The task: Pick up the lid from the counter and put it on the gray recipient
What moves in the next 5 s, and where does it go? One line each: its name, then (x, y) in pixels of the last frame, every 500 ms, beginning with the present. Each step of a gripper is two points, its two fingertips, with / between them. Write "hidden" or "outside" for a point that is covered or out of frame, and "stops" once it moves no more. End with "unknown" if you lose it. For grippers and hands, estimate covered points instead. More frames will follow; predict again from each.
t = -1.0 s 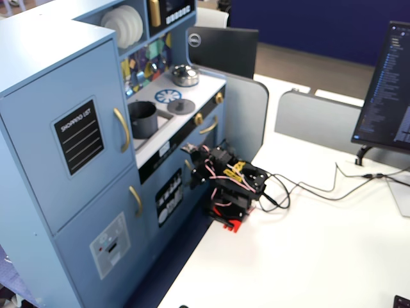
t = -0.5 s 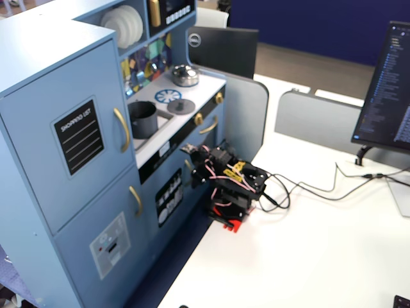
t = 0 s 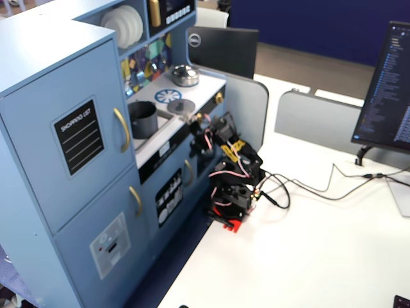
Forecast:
gray round lid: (181, 107) (181, 107) (181, 107) (181, 107) (181, 107) (181, 107) (181, 107) (170, 105) (152, 104) (141, 104) (141, 106)
black robot gripper: (193, 158)/(191, 156) (188, 140)/(186, 140) (183, 122)/(181, 123) (178, 105)/(176, 107) (177, 103)/(174, 107) (176, 102)/(173, 106) (177, 102)/(174, 105) (167, 101)/(164, 104) (149, 100)/(147, 103) (138, 100)/(136, 103) (136, 102)/(134, 105)

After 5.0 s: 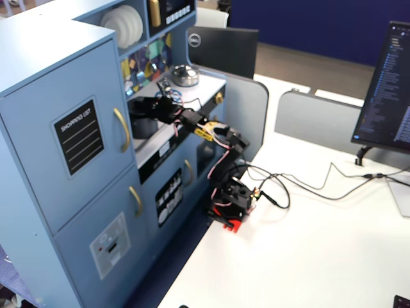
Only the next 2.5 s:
black robot gripper: (136, 102)/(134, 105) (137, 105)/(134, 109) (138, 106)/(135, 111) (149, 122)/(146, 126) (167, 150)/(164, 151) (185, 178)/(183, 177)

